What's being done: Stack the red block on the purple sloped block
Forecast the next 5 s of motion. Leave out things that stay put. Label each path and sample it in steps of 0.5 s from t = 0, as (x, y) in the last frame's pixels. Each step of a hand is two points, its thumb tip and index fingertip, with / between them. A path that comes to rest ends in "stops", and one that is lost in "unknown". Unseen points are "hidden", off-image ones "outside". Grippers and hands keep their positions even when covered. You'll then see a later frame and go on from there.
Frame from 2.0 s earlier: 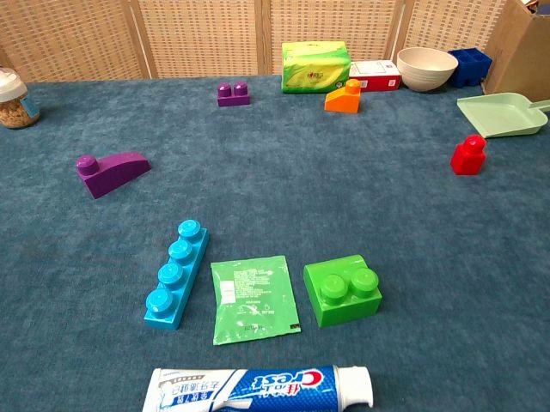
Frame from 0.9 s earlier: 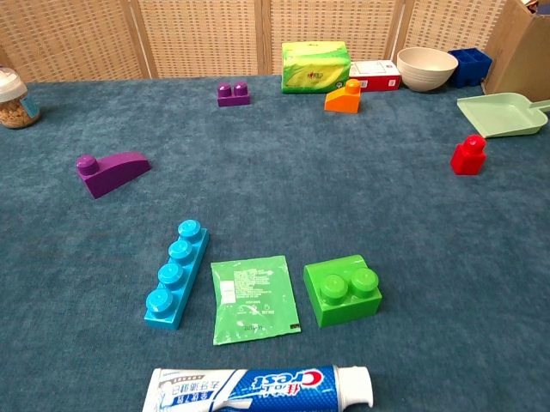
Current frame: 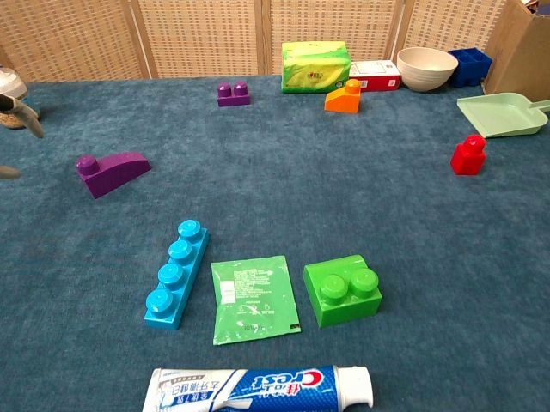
purple sloped block: (113, 173) (113, 173) (113, 173) (113, 173) (109, 180) (108, 168) (129, 141) (183, 145) (250, 162) (310, 174) (344, 184)
left robot hand: (18, 173)/(41, 136) (64, 175)/(82, 142) (91, 180)/(106, 148) (100, 187)/(111, 155) (101, 190)/(105, 164) (98, 177)/(103, 153) (114, 151)/(133, 125) (163, 156)/(188, 128) (229, 168)/(253, 142) (290, 178)/(312, 155) (326, 186)/(344, 166)

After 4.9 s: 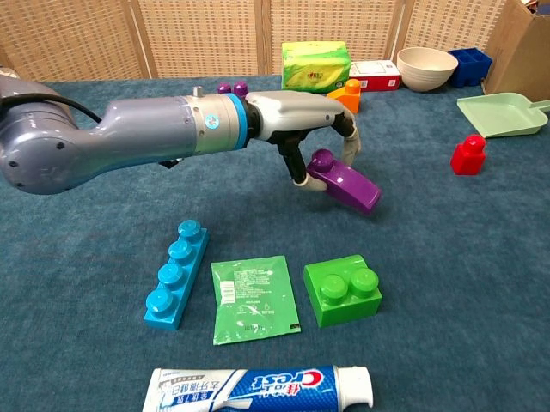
left robot hand: (326, 186)/(345, 166) (327, 187)/(344, 167) (331, 185)/(369, 148) (324, 166)/(367, 118) (236, 130)/(284, 73) (151, 101)/(200, 40) outside outside outside outside outside
right robot hand: outside outside outside outside outside outside (516, 133)/(501, 71) (456, 145)/(449, 106) (448, 151)/(445, 120) (463, 162)/(457, 134) (471, 171)/(459, 144)

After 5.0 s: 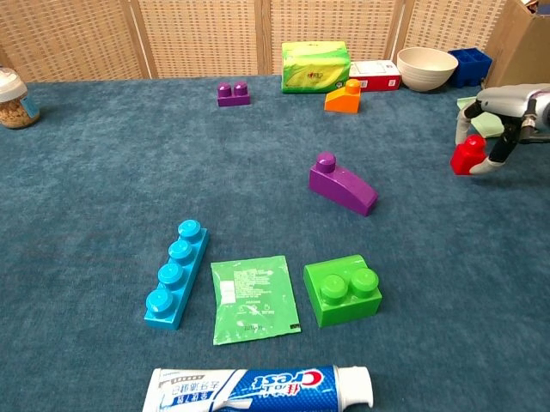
red block: (468, 156) (468, 156) (468, 156) (467, 156) (465, 153) (452, 142) (414, 128) (370, 128) (347, 135) (343, 141) (342, 143)
right robot hand: (471, 171)/(459, 144) (470, 167)/(459, 143) (469, 164)/(459, 143) (468, 164)/(459, 143) (466, 162)/(457, 140) (454, 153)/(446, 128) (418, 140)/(406, 113) (375, 139)/(361, 112) (352, 146)/(337, 121) (349, 151)/(333, 129) (349, 154)/(333, 131)

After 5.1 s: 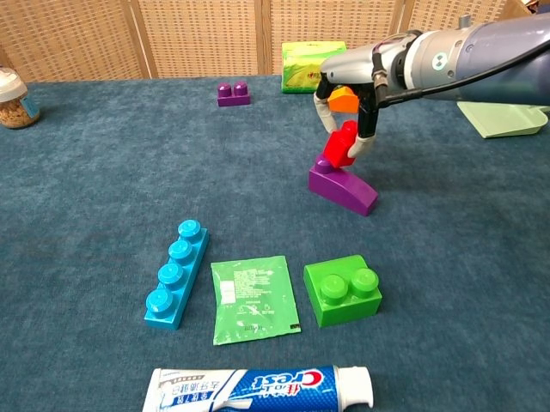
red block: (341, 144) (338, 146) (337, 145) (333, 147) (336, 143) (335, 150) stops
right robot hand: (349, 154)/(333, 132) (346, 157)/(331, 135) (346, 156)/(329, 133) (343, 158)/(326, 136) (345, 154)/(329, 132) (345, 161)/(327, 138) (344, 164)/(325, 141) (340, 166)/(309, 125) (352, 148)/(321, 104) (370, 126)/(335, 85) (334, 127)/(325, 89)

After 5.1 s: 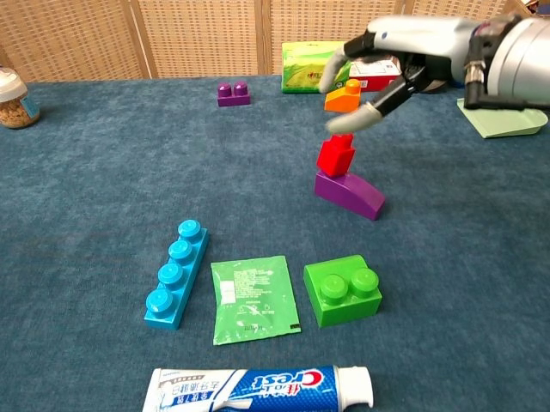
left robot hand: outside outside outside (108, 170)/(172, 98) (258, 129)/(300, 111) (349, 140)/(366, 123) (379, 161)/(387, 145) (359, 170)/(370, 152) (366, 173)/(378, 151) (364, 152)/(376, 131) (315, 81)/(337, 68)
right robot hand: (328, 127)/(323, 90) (339, 86)/(339, 39) (458, 55)/(464, 0) outside outside outside outside outside outside outside outside

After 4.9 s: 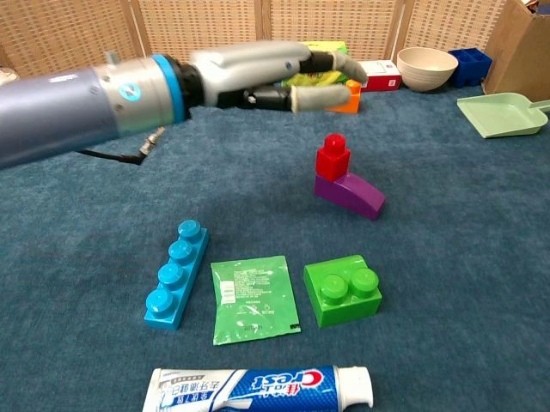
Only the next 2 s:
left robot hand: (350, 95)/(365, 81) (211, 39)/(253, 32) outside outside outside

